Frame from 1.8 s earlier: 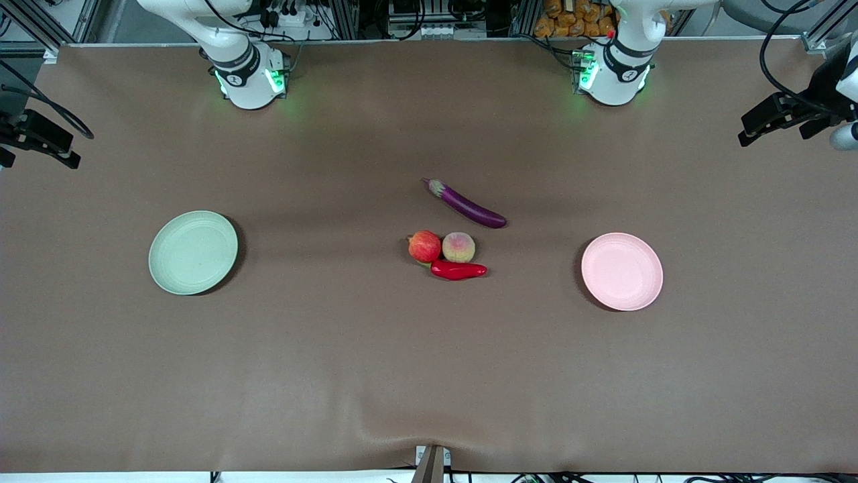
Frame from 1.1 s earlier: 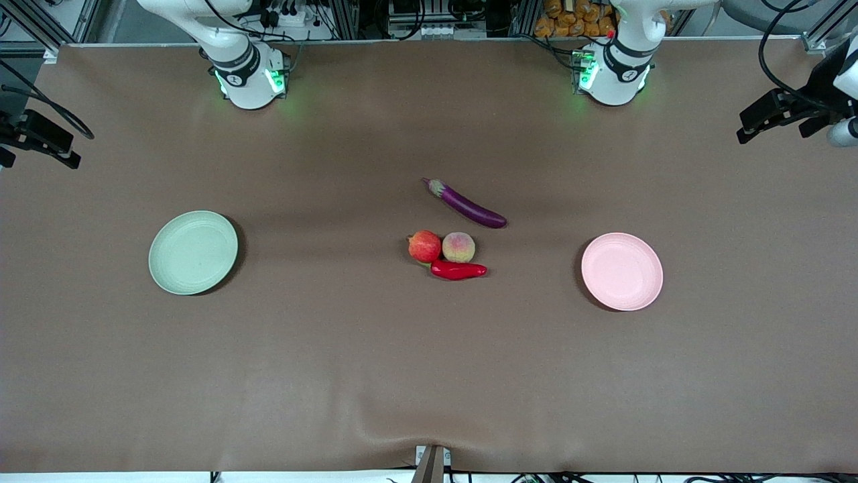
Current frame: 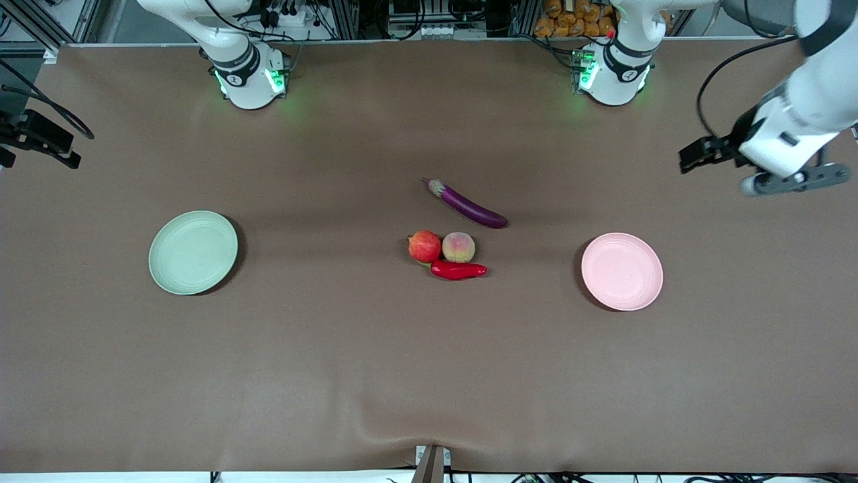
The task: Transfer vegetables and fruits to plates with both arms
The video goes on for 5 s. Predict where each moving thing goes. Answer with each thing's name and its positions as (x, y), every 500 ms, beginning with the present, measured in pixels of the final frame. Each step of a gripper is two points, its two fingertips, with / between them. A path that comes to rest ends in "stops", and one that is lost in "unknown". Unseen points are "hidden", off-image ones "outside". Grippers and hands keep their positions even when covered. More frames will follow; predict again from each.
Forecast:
purple eggplant: (468, 205) (468, 205) (468, 205) (468, 205) (468, 205) (468, 205) (468, 205) (471, 209) (505, 216) (550, 224) (598, 233)
robot's left gripper: (682, 170)/(731, 164) (602, 204)/(642, 189) (544, 214)/(576, 191) (507, 215)/(527, 184) (482, 217)/(495, 186) (461, 210)/(472, 179) (456, 216)/(468, 189) (459, 216)/(464, 204) (494, 223)/(501, 211) (554, 231)/(565, 220) (600, 241)/(615, 235)
robot's right gripper: (16, 163)/(77, 164) (16, 162)/(77, 163) (17, 161)/(78, 162) (17, 161)/(78, 162) (18, 161)/(78, 162) (18, 161)/(79, 162) (18, 160)/(79, 161) (19, 160)/(80, 160) (19, 159)/(80, 160) (19, 159)/(80, 160) (42, 169)/(101, 168)

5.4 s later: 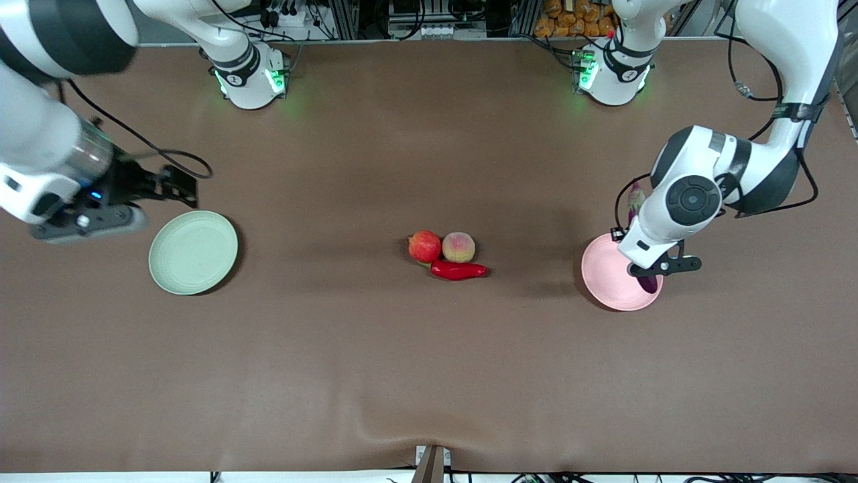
red pomegranate: (425, 247) (425, 247) (425, 247) (425, 247) (425, 247) (425, 247) (425, 247) (425, 247) (424, 249) (409, 251) (335, 252)
robot's left gripper: (628, 239)/(645, 237) (635, 237)/(652, 238) (637, 246)/(653, 248) (633, 247)/(649, 248) (631, 249)/(647, 250) (624, 251)/(662, 254) (637, 267)/(677, 269) (585, 272)/(622, 261) (509, 276)/(537, 250) (486, 294)/(499, 261) (471, 283)/(476, 258)
robot's right gripper: (140, 212)/(193, 203) (230, 251)/(275, 250) (336, 262)/(374, 271) (394, 252)/(426, 269) (404, 243)/(429, 268) (405, 235)/(430, 260) (407, 234)/(431, 258) (408, 236)/(432, 260) (413, 239)/(434, 259) (397, 240)/(420, 260) (315, 250)/(346, 265)

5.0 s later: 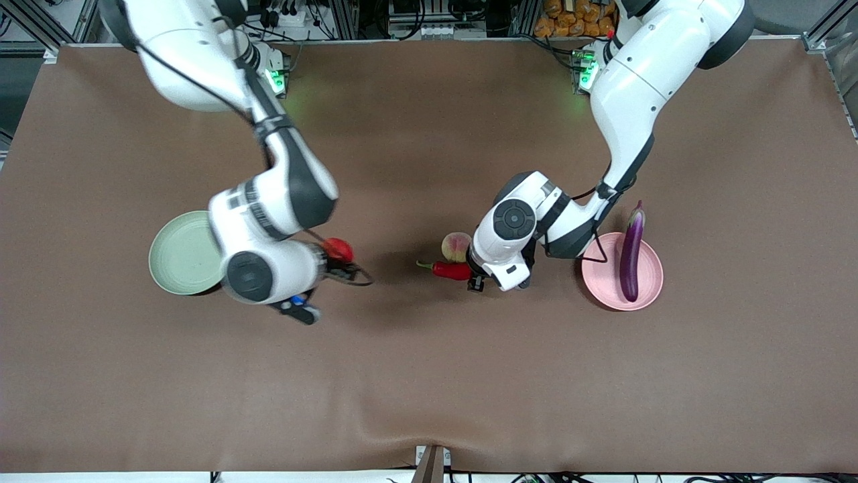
red pomegranate: (337, 252) (285, 246) (233, 240) (201, 235) (201, 233) stops
red chili pepper: (454, 271) (475, 285) (496, 300) (533, 300) (595, 276) (639, 260) (625, 265) (611, 270) stops
robot's left gripper: (471, 284)/(476, 258) (471, 281)/(474, 262) (485, 305)/(488, 294) (564, 321)/(571, 311) (617, 290)/(628, 286) (633, 279)/(644, 277) (614, 290)/(631, 287) (675, 292)/(719, 279) (716, 223)/(771, 203) (741, 209)/(796, 193) (753, 175)/(809, 162)
robot's right gripper: (319, 250)/(349, 265) (239, 248)/(273, 253) (206, 239)/(238, 240) (165, 238)/(195, 235) (174, 231)/(203, 229) (173, 241)/(208, 236) (216, 248)/(254, 248) (289, 231)/(326, 243) (399, 233)/(431, 251) (438, 225)/(471, 239) (438, 235)/(470, 248)

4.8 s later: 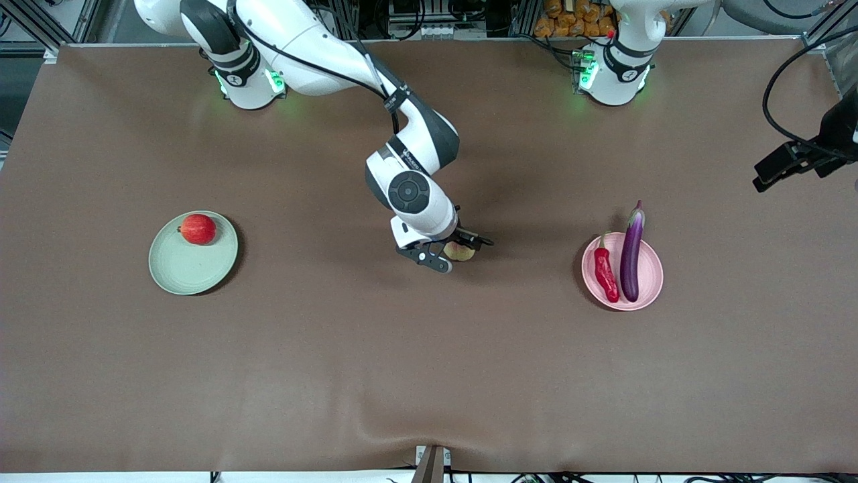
pink-yellow peach: (459, 246) (459, 246) (419, 250) (354, 258) (278, 262) (214, 259) (189, 262) (193, 261) stops
robot's left gripper: (759, 187)/(815, 172) (747, 174)/(803, 162) (741, 163)/(799, 155) (742, 161)/(799, 154) (742, 161)/(799, 154) (742, 161)/(800, 154) (742, 161)/(800, 153) (743, 161)/(801, 153) (748, 155)/(806, 147) (752, 151)/(810, 143) (757, 150)/(816, 142)
robot's right gripper: (439, 232)/(471, 245) (440, 235)/(472, 247) (447, 241)/(473, 251) (380, 249)/(409, 261) (260, 262)/(292, 265) (196, 261)/(224, 258) (170, 263)/(195, 256) (175, 265)/(204, 256) (149, 268)/(180, 255) (106, 283)/(145, 262) (87, 242)/(134, 236)

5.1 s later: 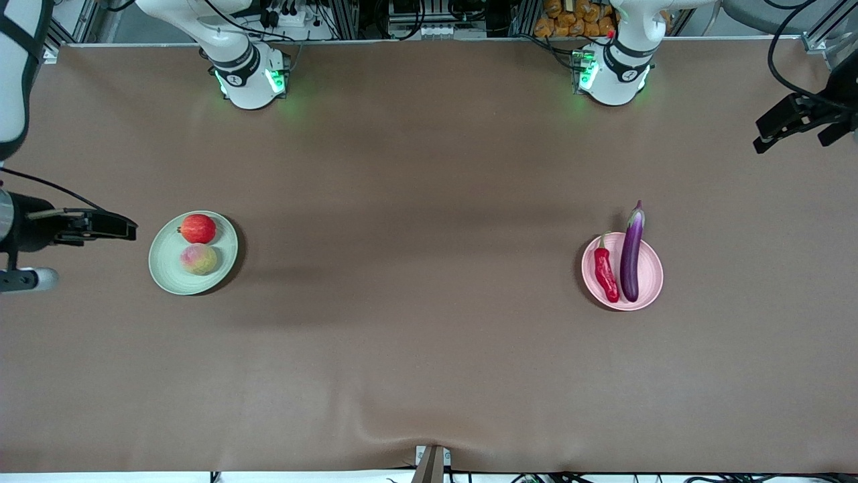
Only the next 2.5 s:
robot's right gripper: (83, 239)/(132, 234) (44, 185)/(95, 188) (40, 139)/(95, 142) (47, 134)/(103, 138) (9, 150)/(68, 150) (29, 153)/(89, 152)

